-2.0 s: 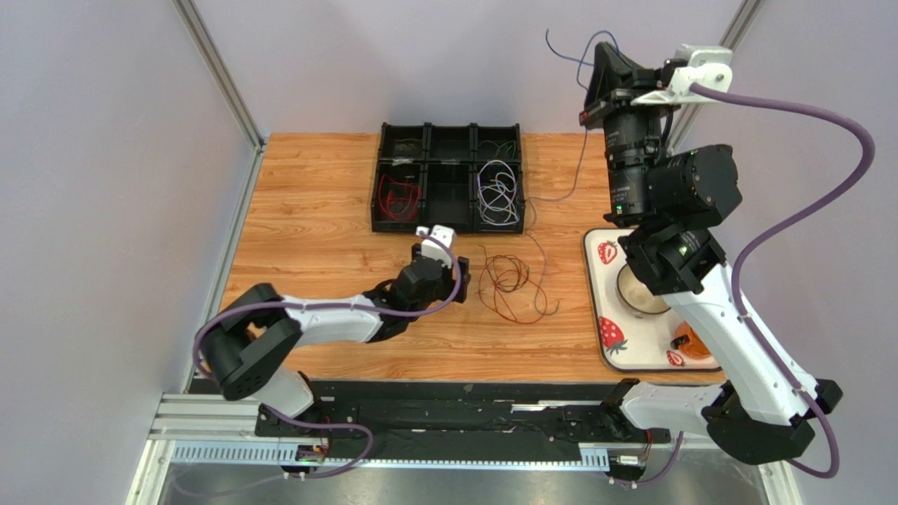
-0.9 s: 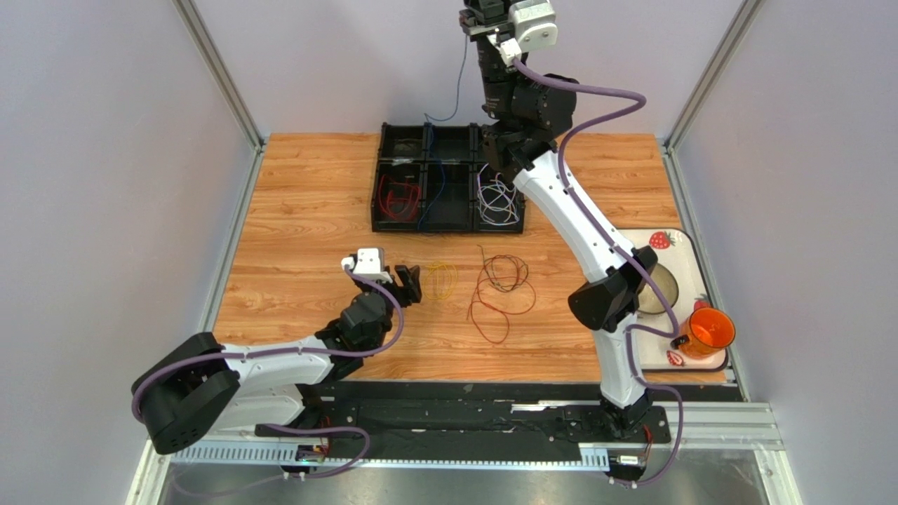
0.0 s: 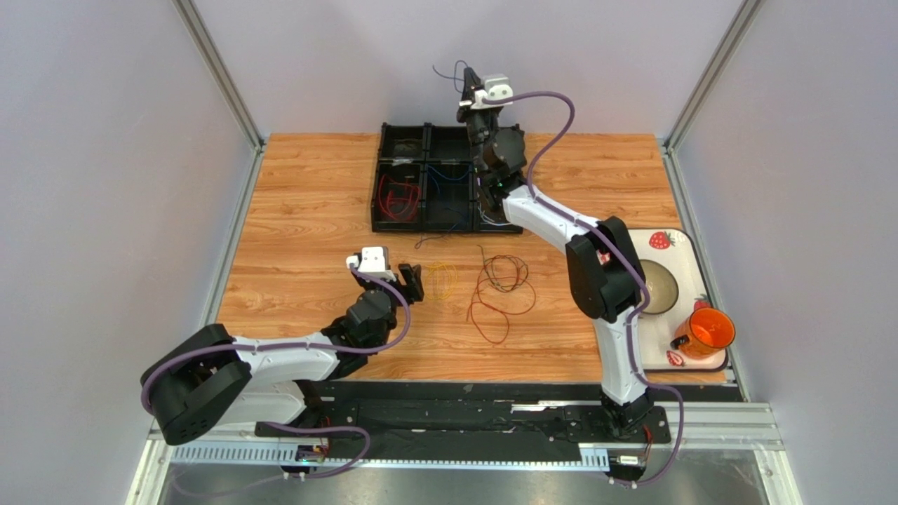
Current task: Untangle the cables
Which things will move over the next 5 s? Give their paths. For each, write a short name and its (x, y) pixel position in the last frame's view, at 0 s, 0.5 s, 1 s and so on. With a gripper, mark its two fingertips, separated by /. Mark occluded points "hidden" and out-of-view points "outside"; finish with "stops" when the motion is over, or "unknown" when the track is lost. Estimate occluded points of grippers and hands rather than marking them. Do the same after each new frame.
blue cable: (448, 166) (446, 177) (448, 188) (448, 195) stops
robot's left gripper: (392, 265)/(419, 265) (391, 264)/(419, 263) (390, 264)/(418, 263) (389, 264)/(417, 263) (389, 264)/(417, 263) (389, 264)/(417, 262) (368, 259)/(399, 255) (333, 268)/(362, 257) stops
robot's right gripper: (469, 69)/(469, 69) (465, 93)/(465, 93) (452, 128)/(452, 128) (449, 161)/(449, 161) (444, 174)/(445, 174) (435, 180)/(471, 182) (436, 187)/(474, 186) (415, 238)/(447, 235) (412, 238)/(438, 236) (416, 240)/(427, 239) (423, 243)/(423, 243)

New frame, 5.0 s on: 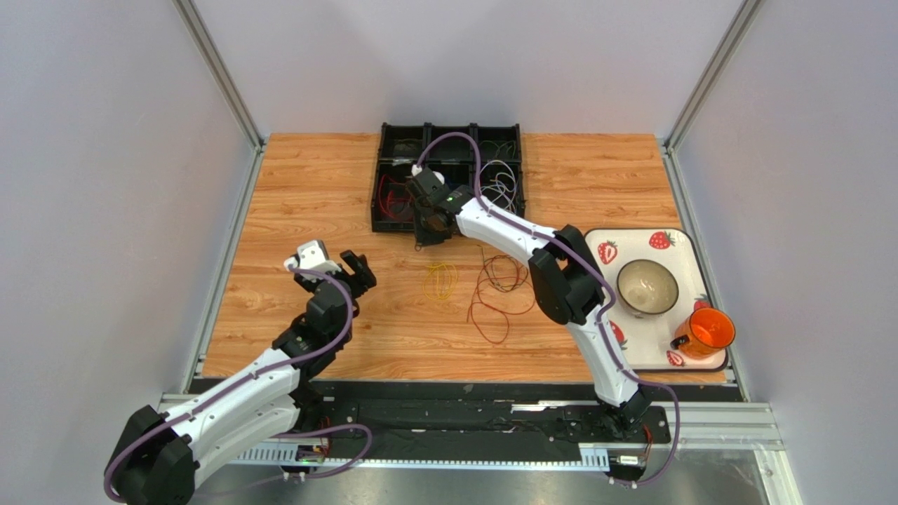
yellow cable: (442, 279) (442, 279) (442, 279) (442, 279) (442, 279) (442, 279) (442, 279) hidden hidden hidden (421, 187)
robot's left gripper: (334, 267)/(362, 255) (334, 267)/(361, 255) (334, 266)/(361, 255) (334, 267)/(362, 255) (334, 267)/(362, 255) (339, 268)/(369, 258) (391, 251)/(420, 251) (449, 286)/(475, 296) (423, 281)/(452, 285) (425, 280)/(442, 281) (428, 223)/(428, 223)
robot's right gripper: (423, 243)/(424, 243) (436, 172)/(436, 172) (449, 157)/(450, 157) (444, 178)/(444, 178) (433, 174)/(455, 176) (457, 182)/(484, 182) (480, 249)/(510, 256) (504, 272)/(533, 278) (512, 277)/(541, 284) stops

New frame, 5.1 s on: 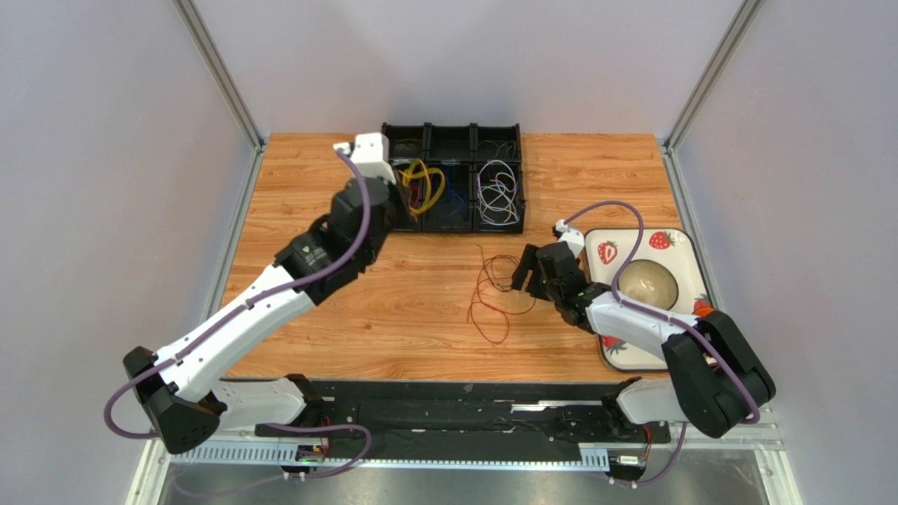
yellow cable: (421, 187) (426, 207) (422, 177) (406, 182) (397, 201) stops
robot's left gripper: (414, 194)/(414, 194) (419, 202)/(419, 202) (415, 164)/(415, 164) (402, 172)/(402, 172) (392, 172)/(413, 166) (417, 185)/(438, 184) (458, 253)/(474, 258) (461, 293)/(472, 297) (471, 289)/(479, 293) stops
robot's right gripper: (514, 276)/(542, 283) (515, 273)/(544, 282) (517, 273)/(545, 284) (515, 273)/(541, 283) (512, 275)/(539, 284) (519, 275)/(546, 285) (524, 274)/(550, 284) (527, 268)/(544, 275) (528, 262)/(535, 265) stops

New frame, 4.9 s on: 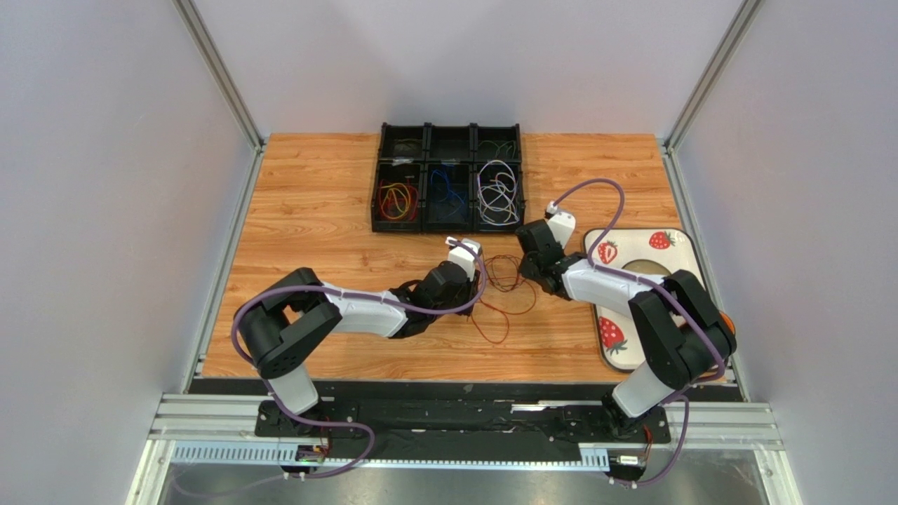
thin black cable: (504, 272) (504, 272) (504, 269) (512, 257) (535, 182) (533, 206) (521, 186) (498, 142) (491, 135) (492, 132) (497, 147)
robot's left gripper: (472, 292)/(479, 295) (472, 292)/(479, 295) (473, 293)/(480, 296) (478, 294)/(485, 297) (480, 288)/(484, 289) (459, 295)/(478, 304) (444, 274)/(462, 280) (425, 274)/(446, 280) stops
robot's right gripper: (528, 265)/(533, 266) (526, 270)/(532, 272) (527, 270)/(528, 271) (528, 249)/(528, 249) (553, 170)/(553, 170) (551, 194)/(551, 194) (535, 189)/(535, 189) (512, 129)/(512, 129) (506, 119)/(506, 119) (491, 100)/(515, 104) (496, 112)/(526, 118)

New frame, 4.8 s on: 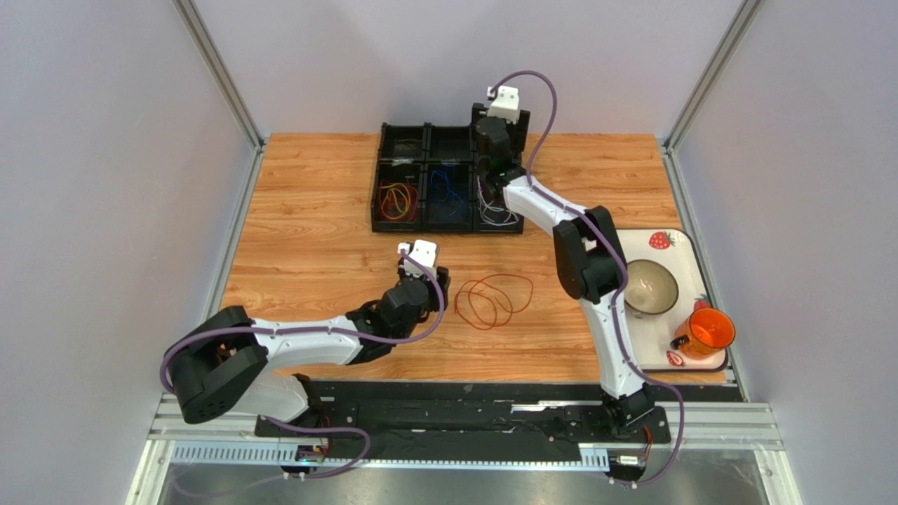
red cable: (491, 300) (491, 300) (491, 300) (491, 300) (491, 300) (491, 300) (491, 300) (491, 300) (490, 289) (495, 236) (490, 219)
robot's left gripper: (431, 272)/(450, 278) (435, 273)/(457, 280) (449, 298)/(466, 303) (453, 301)/(465, 303) (457, 301)/(459, 302) (458, 302)/(458, 302) (457, 302)/(457, 302) (457, 302)/(457, 302) (451, 302)/(451, 302) (400, 265)/(400, 265) (379, 248)/(379, 248)
robot's right gripper: (494, 117)/(523, 122) (508, 110)/(536, 116) (525, 238)/(550, 244) (519, 275)/(542, 280) (511, 283)/(535, 287) (506, 302)/(528, 306) (517, 299)/(537, 303) (530, 290)/(538, 291) (532, 281)/(532, 281) (605, 179)/(605, 179) (595, 175)/(595, 175)

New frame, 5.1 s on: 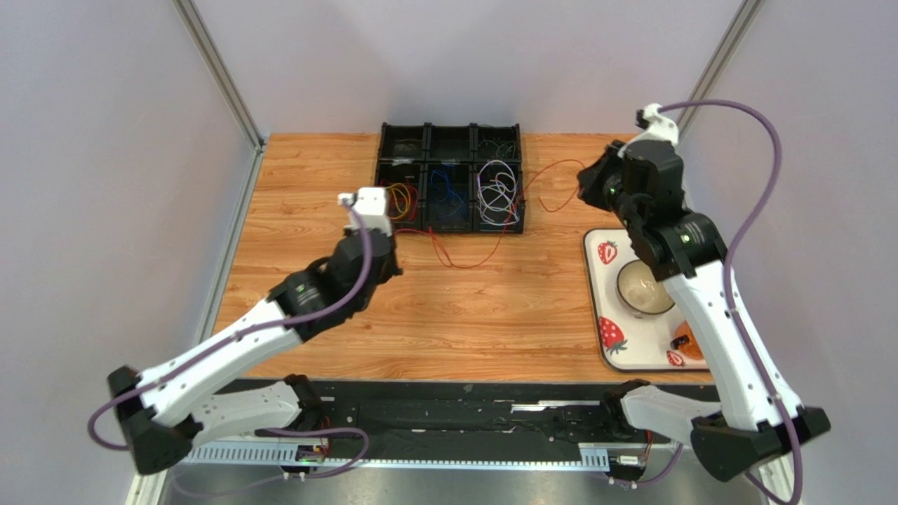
red cable: (488, 222) (469, 172) (432, 164) (411, 171) (404, 169) (399, 167) (399, 158) (396, 171) (394, 186) (397, 193) (398, 195)
robot's left gripper: (396, 239)/(396, 239) (430, 190)/(430, 190) (405, 173)/(405, 173) (391, 183)/(391, 183) (368, 194)/(396, 187) (337, 212)/(364, 201) (327, 216)/(352, 202) (331, 218)/(355, 205) stops
robot's right gripper: (581, 174)/(581, 174) (518, 123)/(518, 123) (461, 122)/(461, 122) (419, 120)/(419, 120) (417, 106)/(417, 106) (411, 84)/(411, 84) (413, 58)/(413, 58) (416, 71)/(416, 71) (398, 131)/(398, 131) (420, 152)/(420, 152) (430, 168)/(430, 168)

